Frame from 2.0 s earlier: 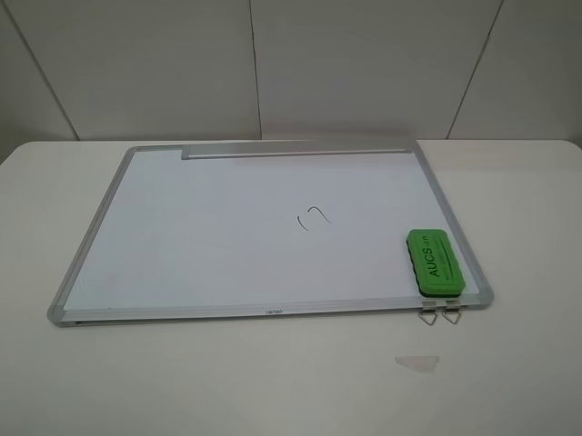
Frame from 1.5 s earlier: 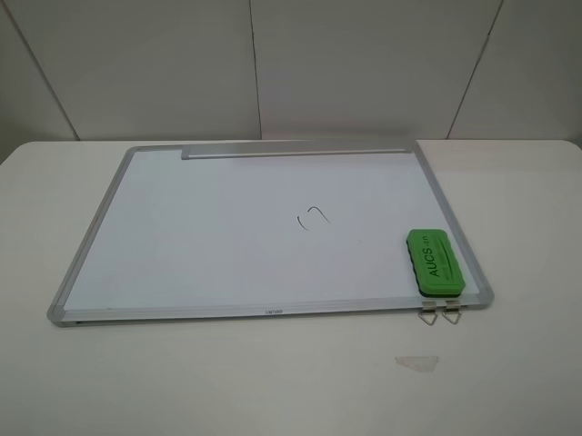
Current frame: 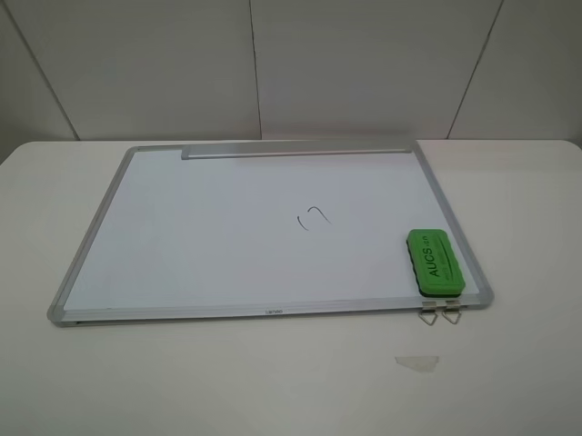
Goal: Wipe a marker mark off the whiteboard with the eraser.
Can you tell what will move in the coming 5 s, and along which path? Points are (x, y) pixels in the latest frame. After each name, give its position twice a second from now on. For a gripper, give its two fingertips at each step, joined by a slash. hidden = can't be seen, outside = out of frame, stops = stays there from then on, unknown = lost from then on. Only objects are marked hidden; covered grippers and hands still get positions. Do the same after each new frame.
green whiteboard eraser: (436, 263) (436, 263) (436, 263) (436, 263) (436, 263) (436, 263) (436, 263) (436, 263) (436, 263) (431, 208) (343, 184)
black robot gripper: outside outside outside outside (452, 214)/(523, 220) (430, 238)/(495, 241) (409, 261)/(467, 261) (410, 268)/(458, 264) (412, 268)/(457, 263) (408, 216)/(455, 209) (324, 193)/(365, 178)

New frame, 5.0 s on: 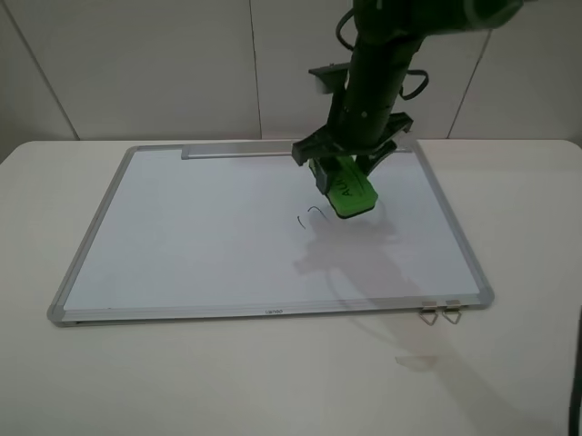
green whiteboard eraser: (343, 184) (328, 207) (316, 223) (348, 204) (311, 227) (279, 249) (334, 209) (316, 197) (267, 205) (300, 189) (278, 197)
black robot gripper: (324, 193)/(365, 178) (311, 217)/(348, 199) (301, 235)/(336, 215) (333, 213)/(366, 197) (297, 239)/(329, 218) (264, 263)/(297, 239) (319, 219)/(350, 201) (300, 208)/(332, 190) (253, 218)/(284, 198) (285, 199)/(317, 183) (263, 209)/(295, 191)

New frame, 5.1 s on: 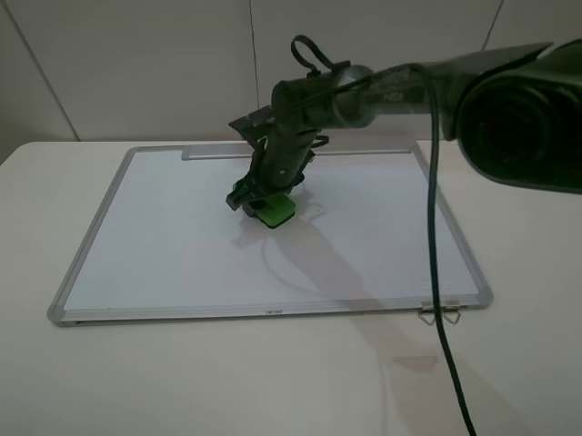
green whiteboard eraser: (265, 203) (290, 195) (314, 189) (259, 210) (279, 195) (299, 185) (310, 187) (316, 193) (332, 202) (382, 213) (431, 224)
black robot gripper: (250, 215)/(282, 195) (275, 206)/(307, 188) (299, 199)/(332, 183) (244, 221)/(277, 202) (264, 206)/(297, 188) (283, 194)/(317, 180) (294, 197)/(328, 182) (300, 205)/(335, 188) (316, 214)/(352, 196) (361, 222)/(402, 209) (406, 230)/(453, 222)

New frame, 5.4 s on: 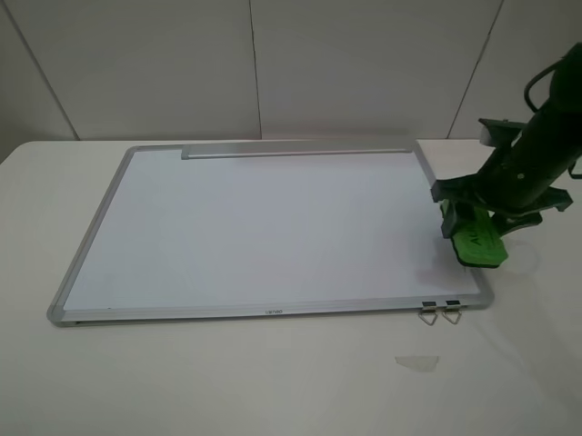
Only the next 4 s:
green whiteboard eraser: (474, 233) (463, 247) (456, 257) stops
black robot gripper: (447, 237)/(497, 233) (436, 245)/(490, 244) (439, 250)/(499, 250) (488, 255)/(552, 254) (546, 276)/(580, 275) outside outside outside outside

